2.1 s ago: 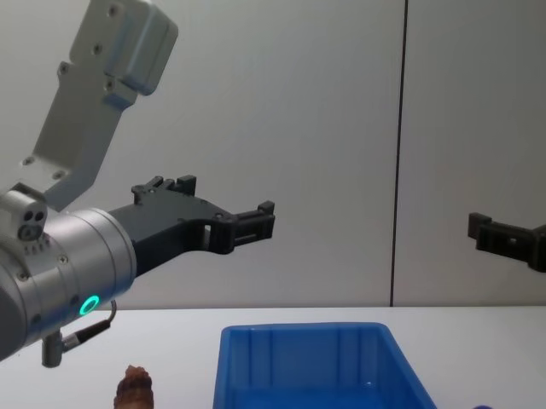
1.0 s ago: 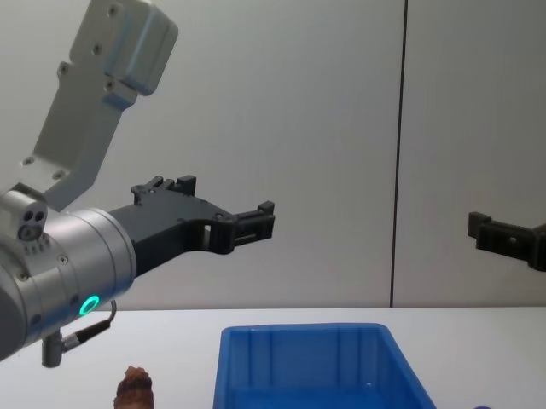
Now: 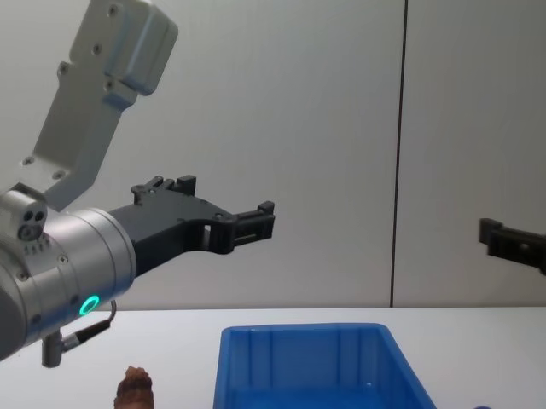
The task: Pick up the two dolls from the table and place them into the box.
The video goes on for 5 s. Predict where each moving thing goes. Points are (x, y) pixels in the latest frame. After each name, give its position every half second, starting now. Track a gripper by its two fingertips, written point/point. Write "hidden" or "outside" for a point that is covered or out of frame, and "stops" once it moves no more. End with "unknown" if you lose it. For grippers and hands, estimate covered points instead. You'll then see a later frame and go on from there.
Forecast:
pink toy pig: hidden hidden hidden hidden hidden hidden (544, 389) (527, 344) (505, 292) (456, 256) (376, 236)
robot's right gripper: (482, 239)/outside outside outside outside outside outside outside outside (511, 345)/(537, 339) (435, 283)/(459, 276) (355, 268)/(377, 261)

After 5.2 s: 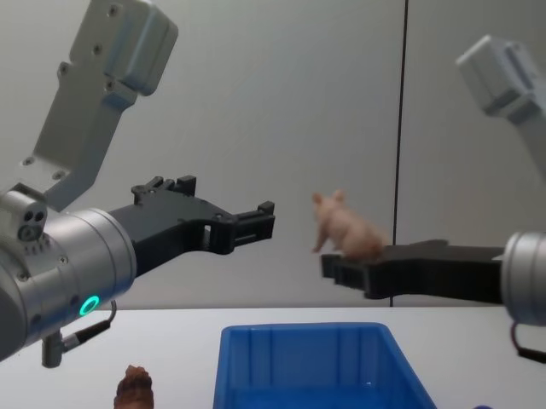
pink toy pig: (349, 229) (352, 369) hidden hidden hidden hidden hidden hidden hidden hidden hidden
robot's right gripper: (329, 274)/(350, 268) (251, 304)/(291, 295) (220, 314)/(280, 302) (295, 299)/(351, 284) (413, 262)/(470, 245) (489, 287)/outside (520, 347)/outside (508, 400)/outside outside/(544, 402) outside outside

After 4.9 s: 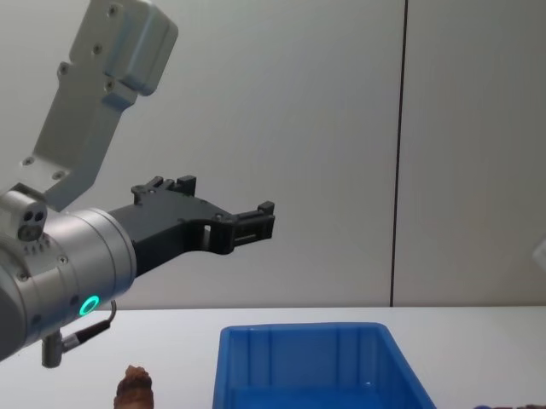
blue toy duck: (483, 407) hidden hidden (463, 336) (427, 289) (369, 238) (330, 356) (301, 375) (271, 395) stops
robot's right gripper: outside outside outside (454, 377)/(469, 371) (411, 274)/(420, 269) (349, 220)/(354, 217) (305, 249)/(323, 242) (292, 299)/(331, 284) (292, 289)/(339, 272) (335, 228)/(384, 218) (410, 190)/(465, 184)

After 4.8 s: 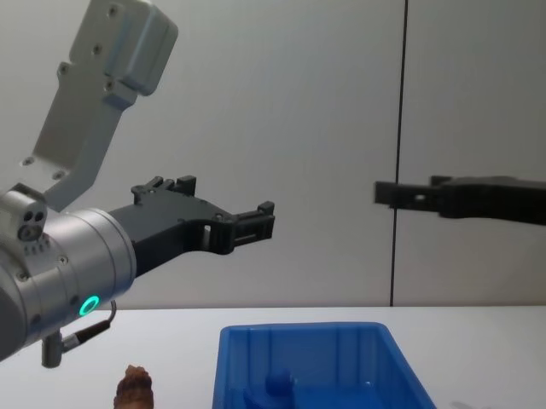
brown toy lion: (134, 400) (134, 400) (134, 400) (134, 400) (134, 400) (134, 400) (134, 400) (134, 400) (141, 402) (125, 359) (155, 272)
robot's left gripper: (192, 186)/(264, 212) (192, 186)/(265, 212) (170, 208)/(242, 234) (121, 273)/(193, 301) (99, 361)/(171, 390) (97, 400)/outside outside outside outside (105, 370)/(133, 376) (139, 273)/(166, 279)
robot's right gripper: (378, 202)/(430, 195) (460, 176)/(521, 172) (544, 156)/outside outside outside stops

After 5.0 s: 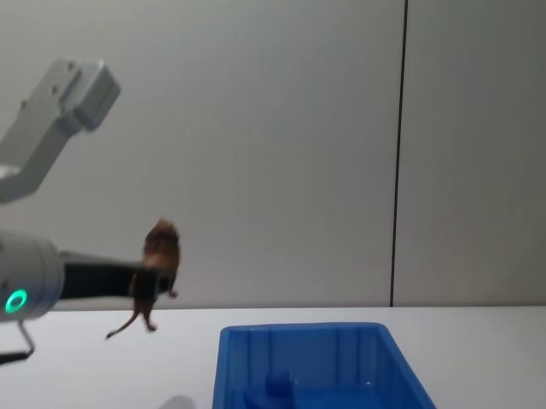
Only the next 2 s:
brown toy lion: (155, 272) (226, 227) (285, 243) (351, 383) (342, 395)
robot's left gripper: (139, 273)/(166, 279) (206, 229)/(231, 233) (267, 248)/(291, 250) (273, 259)/(324, 264) (258, 245)/(323, 251)

